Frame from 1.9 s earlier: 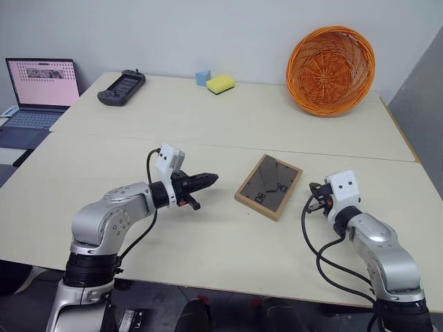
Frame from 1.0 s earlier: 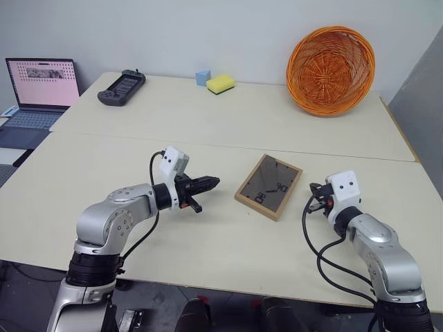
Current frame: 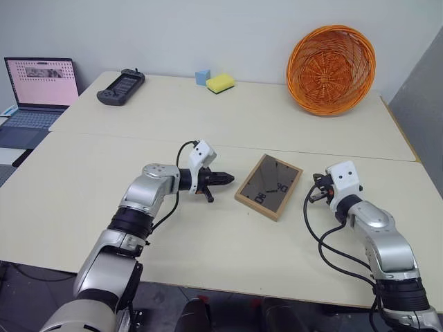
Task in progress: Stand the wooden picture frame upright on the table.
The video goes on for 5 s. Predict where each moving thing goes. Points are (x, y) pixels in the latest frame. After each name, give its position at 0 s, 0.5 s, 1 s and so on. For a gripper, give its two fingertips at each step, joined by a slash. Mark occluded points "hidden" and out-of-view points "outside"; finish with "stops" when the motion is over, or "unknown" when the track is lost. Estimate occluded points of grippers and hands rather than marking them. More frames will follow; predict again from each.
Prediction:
left gripper: (235, 178)/(233, 177) (237, 187)/(236, 185) (239, 188)/(237, 187) (237, 191)/(236, 190) (244, 195)/(243, 193) (238, 192)/(237, 191) (238, 182)/(236, 181) (232, 188)/(226, 180) (231, 186)/(225, 186) (237, 183)/(222, 194) (238, 191)/(223, 204)
right gripper: (314, 176)/(316, 174) (300, 176)/(302, 174) (303, 176)/(305, 174) (298, 183)/(300, 181) (290, 180)/(292, 179) (293, 182)/(295, 181) (297, 190)/(300, 188) (300, 191)/(302, 190) (303, 192)/(305, 191) (303, 189)/(305, 188) (293, 188)/(295, 186)

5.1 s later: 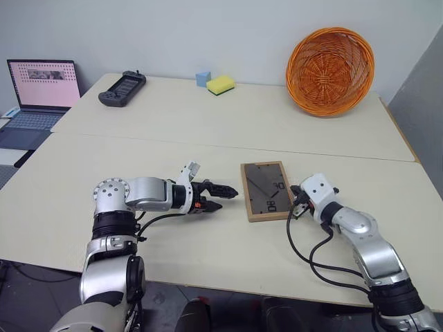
wooden picture frame: (269, 191) (262, 192) (261, 192) (261, 192) (260, 192) (256, 192) (255, 192) (247, 190) (238, 189) (235, 187) (237, 185)
left gripper: (238, 193)/(223, 206) (243, 193)/(227, 207) (247, 191)/(231, 206) (246, 192)/(230, 206) (241, 192)/(226, 207) (241, 193)/(227, 207) (241, 193)/(227, 207) stops
right gripper: (291, 187)/(293, 186) (287, 187)/(289, 185) (284, 189)/(286, 187) (282, 186)/(284, 185) (292, 187)/(295, 186) (283, 186)/(285, 184) (285, 190)/(287, 189) (271, 193)/(273, 191) (262, 191)/(263, 189) stops

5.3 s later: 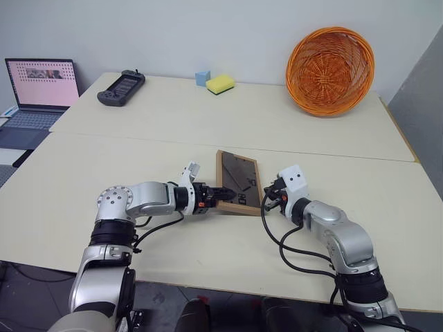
wooden picture frame: (239, 183) (228, 159) (242, 133) (248, 133) (247, 139) (246, 140) (247, 139) (244, 137) (240, 127) (235, 118) (241, 129)
left gripper: (236, 194)/(230, 199) (225, 173)/(220, 178) (232, 155)/(226, 160) (233, 158)/(228, 162) (231, 162)/(226, 166) (231, 163)/(226, 167) (231, 161)/(227, 166) (229, 158)/(224, 163) (227, 149)/(223, 154) (226, 140)/(221, 145) (227, 154)/(222, 159)
right gripper: (264, 190)/(266, 188) (285, 181)/(287, 179) (272, 164)/(273, 162) (274, 133)/(278, 131) (270, 128)/(274, 124) (261, 131)/(269, 124) (253, 135)/(266, 125) (247, 137)/(266, 125) (267, 148)/(283, 133) (287, 158)/(301, 141) (280, 151)/(287, 148)

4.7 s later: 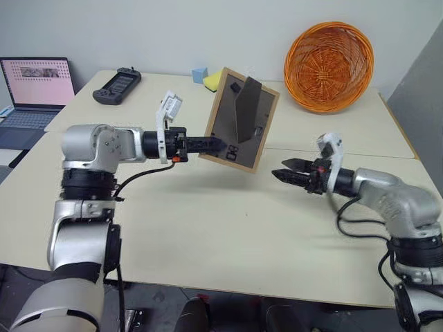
wooden picture frame: (239, 120) (242, 135) (248, 140) (244, 148) (246, 138) (247, 132) (249, 129) (251, 128) stops
left gripper: (226, 145)/(221, 149) (228, 160)/(222, 165) (231, 167)/(226, 170) (230, 168)/(224, 172) (230, 157)/(225, 161) (232, 151)/(227, 156) (234, 148)/(229, 153) (236, 147)/(230, 152) stops
right gripper: (271, 172)/(281, 163) (285, 137)/(291, 139) (276, 138)/(282, 141) (273, 145)/(284, 139) (321, 151)/(331, 129) (301, 139)/(307, 123) (288, 132)/(293, 118) (281, 132)/(284, 117) (273, 132)/(275, 116) (270, 127)/(271, 113) (270, 121)/(272, 111)

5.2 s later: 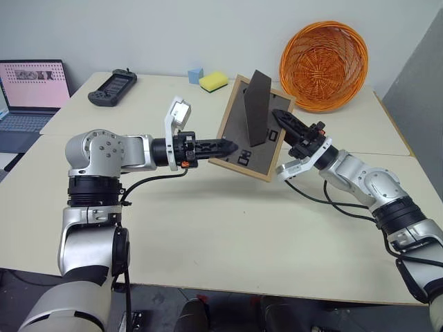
wooden picture frame: (253, 129) (251, 131) (249, 139) (247, 128) (244, 112) (242, 112) (237, 142) (235, 151) stops
left gripper: (238, 147)/(230, 153) (236, 149)/(223, 159) (235, 146)/(219, 158) (227, 141)/(211, 147) (218, 137)/(201, 134) (212, 144)/(195, 131) (211, 160)/(196, 144) (208, 159)/(193, 143) (208, 155)/(192, 140) (209, 153)/(193, 137) (210, 150)/(194, 135)
right gripper: (271, 118)/(272, 111) (269, 120)/(270, 113) (267, 128)/(268, 121) (259, 130)/(262, 125) (249, 131)/(254, 126) (240, 143)/(247, 139) (234, 169)/(242, 165) (232, 176)/(240, 171) (231, 179)/(242, 173) (231, 182)/(244, 174) (230, 185)/(246, 174)

